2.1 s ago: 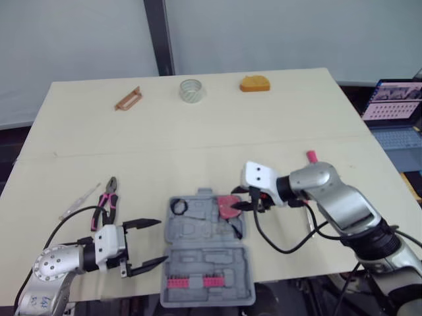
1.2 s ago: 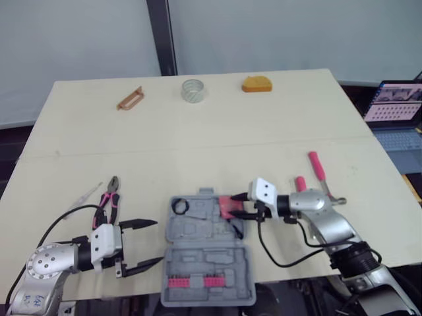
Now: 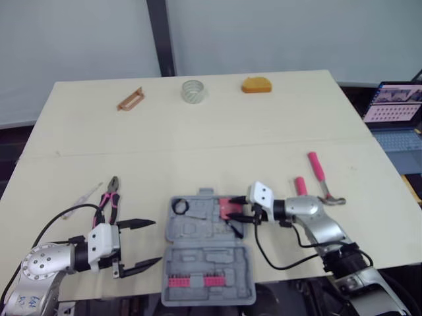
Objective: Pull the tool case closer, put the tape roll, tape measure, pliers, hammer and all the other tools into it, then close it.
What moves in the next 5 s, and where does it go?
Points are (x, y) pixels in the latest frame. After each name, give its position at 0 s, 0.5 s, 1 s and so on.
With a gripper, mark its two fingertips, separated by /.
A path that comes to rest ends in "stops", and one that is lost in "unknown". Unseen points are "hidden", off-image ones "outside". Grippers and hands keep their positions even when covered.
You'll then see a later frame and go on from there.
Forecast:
pink and black pliers: (108, 203) (110, 201) (113, 200) (113, 200) (113, 200) (114, 200) (115, 199) (115, 199) (113, 199) (115, 199) (119, 198)
clear tester screwdriver: (80, 201) (82, 200) (86, 197) (86, 197) (87, 197) (88, 197) (89, 196) (89, 196) (87, 197) (89, 196) (92, 195)
left gripper: (156, 222)/(162, 257) (156, 207)/(167, 240) (132, 243)/(145, 274) (131, 243)/(143, 276) (132, 236)/(146, 266) (118, 231)/(139, 252) (103, 227)/(132, 237) (90, 214)/(121, 217) (92, 199)/(117, 201) (107, 199)/(126, 202) (113, 198)/(130, 201)
right gripper: (228, 201)/(225, 215) (239, 186)/(235, 202) (277, 232)/(270, 256) (281, 238)/(273, 267) (280, 236)/(273, 265) (278, 224)/(270, 256) (275, 213)/(268, 246) (272, 201)/(265, 235) (270, 191)/(261, 225) stops

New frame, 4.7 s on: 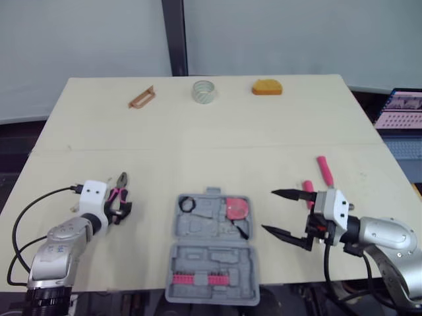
pink and black pliers: (117, 199) (120, 197) (115, 199) (160, 204) (191, 210) (211, 214) (213, 214) (213, 213) (212, 212) (211, 210) (214, 208)
left gripper: (109, 199)/(129, 201) (115, 198)/(131, 200) (113, 197)/(127, 203) (160, 197)/(166, 221) (190, 200)/(189, 225) (210, 202)/(204, 228) (213, 202)/(207, 228) (212, 201)/(205, 227) (211, 200)/(204, 226) (212, 196)/(205, 228) (193, 182)/(191, 218)
right gripper: (271, 192)/(261, 225) (271, 192)/(261, 225) (272, 192)/(262, 225) (271, 192)/(262, 226) (259, 196)/(252, 231) (243, 197)/(238, 232) (229, 196)/(224, 228) (227, 199)/(223, 224) (225, 203)/(221, 220) (223, 203)/(219, 217) (229, 201)/(225, 215)

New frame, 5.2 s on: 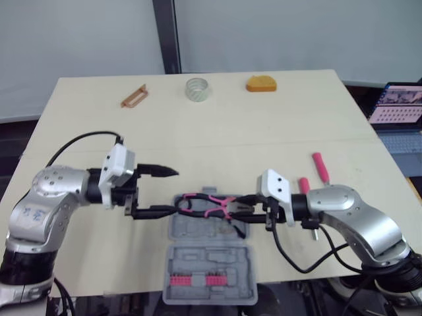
pink and black pliers: (216, 207) (217, 215) (211, 224) (206, 226) (203, 226) (201, 226) stops
left gripper: (179, 173)/(180, 210) (156, 203)/(156, 240) (144, 216)/(143, 255) (140, 218)/(140, 257) (139, 218)/(139, 257) (138, 218)/(138, 257) (141, 218)/(141, 257) (142, 219)/(142, 257) (142, 219)/(142, 257) (142, 219)/(142, 257) (148, 215)/(148, 253)
right gripper: (233, 199)/(229, 215) (233, 206)/(230, 221) (224, 214)/(222, 228) (218, 215)/(217, 232) (216, 213)/(214, 235) (213, 211)/(211, 238) (208, 213)/(207, 226) (205, 216)/(205, 219) stops

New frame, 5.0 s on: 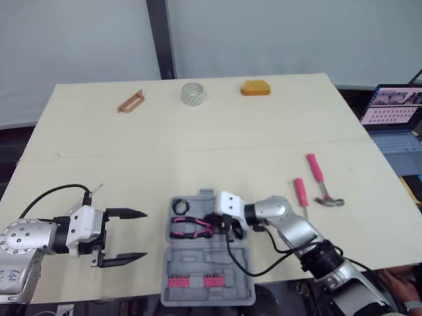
left gripper: (148, 215)/(148, 253) (149, 213)/(151, 250) (150, 210)/(154, 246) (140, 226)/(148, 259) (125, 242)/(137, 274) (138, 242)/(143, 256) (158, 239)/(158, 242) (173, 240)/(173, 243) (178, 242)/(177, 244) stops
right gripper: (203, 218)/(203, 221) (212, 214)/(212, 217) (221, 211)/(222, 213) (253, 221)/(249, 238) (277, 234)/(269, 263) (275, 238)/(271, 250) (264, 239)/(265, 241) (255, 242)/(255, 244) (249, 241)/(249, 243) (246, 239)/(247, 241) (246, 236)/(247, 238)

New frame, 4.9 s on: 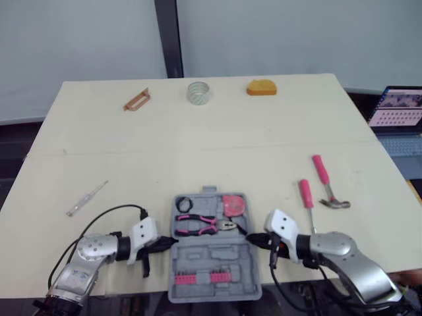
grey tool case: (214, 246) (214, 245) (215, 243) (215, 241) (215, 236) (214, 230) (213, 225) (213, 221) (214, 221) stops
pink tape measure: (233, 205) (236, 204) (236, 203) (236, 201) (233, 195) (231, 192) (231, 188) (231, 185) (233, 185) stops
black tape roll: (184, 204) (187, 202) (187, 200) (188, 199) (185, 197) (184, 193) (184, 189) (185, 185) stops
pink and black pliers: (204, 225) (207, 223) (207, 221) (208, 219) (206, 215) (205, 211) (205, 207) (206, 203) stops
left gripper: (179, 240)/(178, 242) (181, 236)/(180, 239) (181, 234)/(180, 237) (181, 232)/(181, 235) (181, 230)/(180, 232) (180, 225)/(180, 228) (181, 220)/(180, 223) (181, 216)/(181, 218) (163, 219)/(167, 229) (145, 223)/(152, 240) (127, 225)/(140, 249)
right gripper: (245, 237)/(246, 239) (251, 234)/(251, 236) (250, 232)/(251, 234) (250, 230)/(251, 232) (248, 224)/(248, 226) (245, 220)/(246, 222) (245, 216)/(246, 218) (245, 213)/(246, 215) (259, 220)/(257, 227) (273, 227)/(269, 240) (284, 230)/(277, 250)

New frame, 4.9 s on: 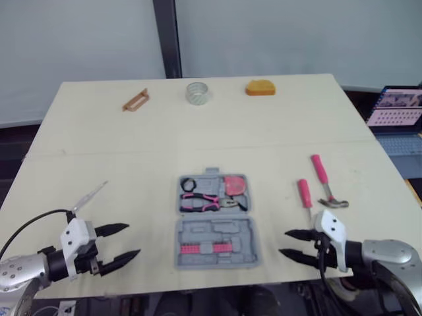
clear tester screwdriver: (86, 199) (86, 199) (86, 199) (85, 200) (84, 200) (91, 202) (108, 204) (125, 207) (148, 207) (175, 209) (195, 215)
left gripper: (130, 225)/(141, 250) (115, 223)/(134, 247) (103, 219)/(126, 240) (95, 210)/(116, 229) (88, 202)/(107, 218) (91, 198)/(107, 211) (110, 201)/(121, 212) (130, 204)/(135, 212) (153, 204)/(155, 210) (177, 209)/(179, 215) (197, 212)/(198, 219)
right gripper: (284, 232)/(278, 250) (281, 222)/(274, 249) (279, 214)/(271, 247) (279, 210)/(270, 242) (279, 206)/(269, 238) (279, 203)/(268, 234) (279, 201)/(269, 232) (279, 199)/(269, 230) (280, 203)/(269, 233) (281, 206)/(271, 238) (282, 211)/(273, 244)

